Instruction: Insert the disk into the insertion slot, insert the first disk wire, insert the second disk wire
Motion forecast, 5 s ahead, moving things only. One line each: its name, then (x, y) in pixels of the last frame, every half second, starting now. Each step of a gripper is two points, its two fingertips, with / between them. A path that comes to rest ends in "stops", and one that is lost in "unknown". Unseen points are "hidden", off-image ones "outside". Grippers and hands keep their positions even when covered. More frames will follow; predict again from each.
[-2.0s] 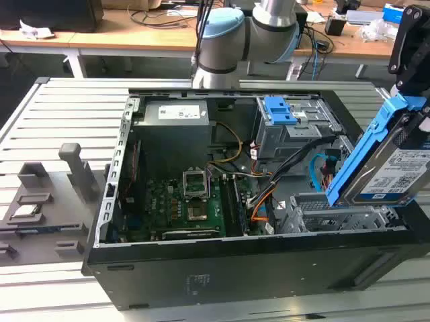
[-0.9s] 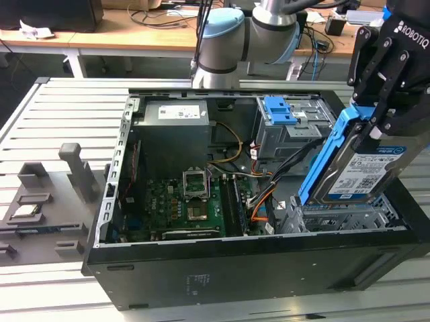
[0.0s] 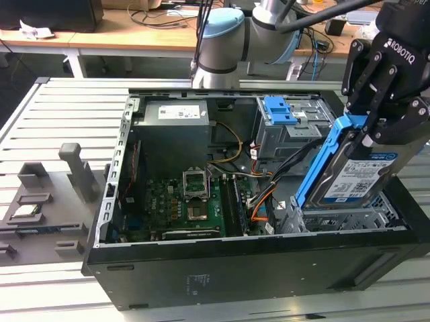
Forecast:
hard disk in blue caddy: (359, 164) (354, 172) (349, 180) (334, 202) (325, 215) stops
black Robotiq gripper: (355, 156)/(349, 140) (351, 164)/(344, 148) (347, 172)/(340, 157) (346, 173)/(336, 154) (344, 170)/(335, 156) (342, 166)/(338, 161) (341, 165)/(338, 162) (341, 165)/(338, 162) (344, 162)/(341, 159) (349, 157)/(346, 154) (354, 152)/(351, 149)

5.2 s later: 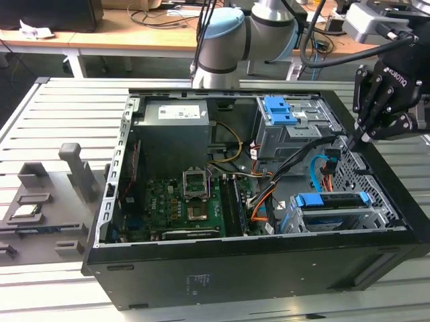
black Robotiq gripper: (356, 150)/(353, 147) (346, 148)/(344, 145) (341, 148)/(339, 145) (339, 150)/(337, 146) (340, 155)/(334, 143) (339, 158)/(332, 147) (338, 162)/(331, 153) (337, 161)/(332, 155) (337, 162)/(333, 158) (339, 167)/(335, 163) (344, 179)/(340, 175)

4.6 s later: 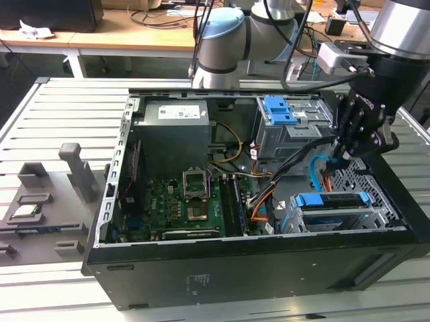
red and orange power cable with black connector: (330, 174) (333, 180) (335, 184) stops
black Robotiq gripper: (339, 168)/(335, 164) (345, 181)/(341, 177) (350, 194)/(346, 190) (350, 196)/(346, 192) (350, 196)/(346, 192) (349, 196)/(345, 192) (349, 198)/(345, 194) (350, 198)/(346, 194) (351, 199)/(347, 195) (351, 199)/(347, 195) (354, 197)/(349, 189)

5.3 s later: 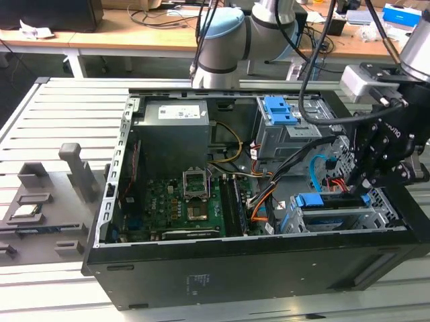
black Robotiq gripper: (357, 196)/(351, 184) (365, 177)/(360, 170) (370, 168)/(365, 163) (371, 165)/(367, 161) (371, 165)/(366, 160) (369, 165)/(364, 159) (361, 165)/(355, 156) (353, 164)/(346, 152) (333, 169)/(327, 157) (331, 170)/(326, 160) (332, 174)/(328, 168)

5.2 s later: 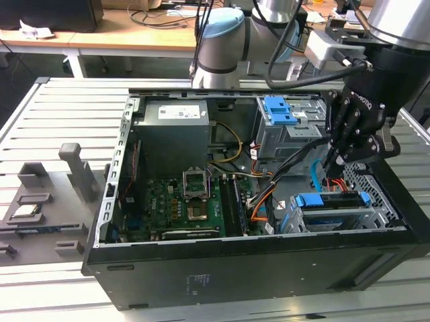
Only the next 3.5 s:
blue SATA data cable: (318, 171) (319, 173) (321, 176) (322, 178) stops
black Robotiq gripper: (332, 176)/(329, 170) (333, 182)/(329, 177) (334, 189)/(330, 184) (335, 194)/(331, 189) (336, 192)/(332, 187) (338, 191)/(333, 185) (339, 189)/(335, 182) (340, 188)/(335, 181)

